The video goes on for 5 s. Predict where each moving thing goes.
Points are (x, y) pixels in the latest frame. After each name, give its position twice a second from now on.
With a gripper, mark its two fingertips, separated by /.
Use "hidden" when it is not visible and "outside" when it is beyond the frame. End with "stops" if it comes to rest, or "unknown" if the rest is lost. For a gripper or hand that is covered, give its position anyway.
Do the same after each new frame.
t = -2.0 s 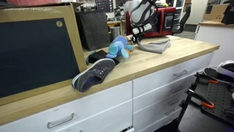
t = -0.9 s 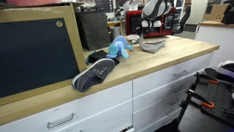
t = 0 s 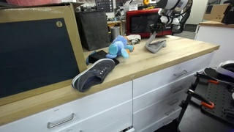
grey cloth: (155, 45) (157, 45) (158, 45) (159, 45) (159, 45) (159, 45) (159, 45) (159, 46) (160, 46) stops
gripper: (153, 37)/(152, 37) (159, 40)/(158, 40) (164, 40)/(161, 40) (170, 38)/(163, 39) (166, 30)/(158, 30) (156, 34)/(150, 35) (157, 38)/(156, 38) (160, 42)/(160, 42) (162, 46)/(162, 46) (165, 47)/(165, 47) (169, 47)/(169, 47)

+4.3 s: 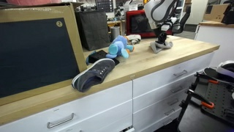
grey cloth: (161, 47) (161, 47) (161, 47) (161, 46) (161, 46) (161, 46) (160, 46) (160, 46) (158, 46) (155, 44) (154, 44)
gripper: (164, 46)/(164, 46) (168, 47)/(168, 47) (171, 47)/(170, 47) (167, 44)/(166, 47) (171, 38)/(171, 43) (173, 40)/(173, 44) (171, 45)/(171, 49) (170, 48)/(170, 49) (167, 45)/(167, 45) (160, 40)/(160, 40) (154, 38)/(154, 38)

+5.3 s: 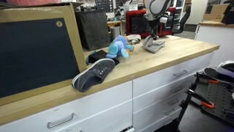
grey cloth: (153, 44) (154, 44) (157, 44) (158, 44) stops
gripper: (155, 39)/(155, 40) (160, 40)/(160, 41) (164, 40)/(164, 41) (167, 41)/(167, 41) (170, 37)/(172, 37) (162, 33)/(161, 34) (156, 38)/(151, 40) (155, 39)/(153, 40) (158, 45)/(158, 45) (161, 46)/(161, 47) (164, 47)/(164, 47)

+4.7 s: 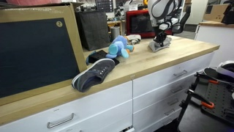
gripper: (162, 46)/(162, 47) (163, 44)/(163, 44) (160, 37)/(160, 37) (150, 42)/(150, 42) (153, 46)/(153, 46) (160, 48)/(160, 48) (162, 50)/(162, 50) (164, 45)/(164, 45) (165, 42)/(165, 42) (166, 46)/(166, 46) (167, 48)/(167, 48)

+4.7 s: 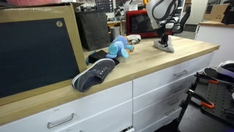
grey cloth: (164, 45) (162, 45) (159, 45) (156, 44) stops
gripper: (167, 47)/(167, 48) (167, 48)/(167, 48) (163, 48)/(163, 48) (155, 48)/(155, 48) (154, 45)/(153, 46) (158, 33)/(153, 35) (161, 27)/(154, 29) (161, 27)/(154, 29) (161, 24)/(154, 25) (162, 11)/(155, 9) (164, 1)/outside

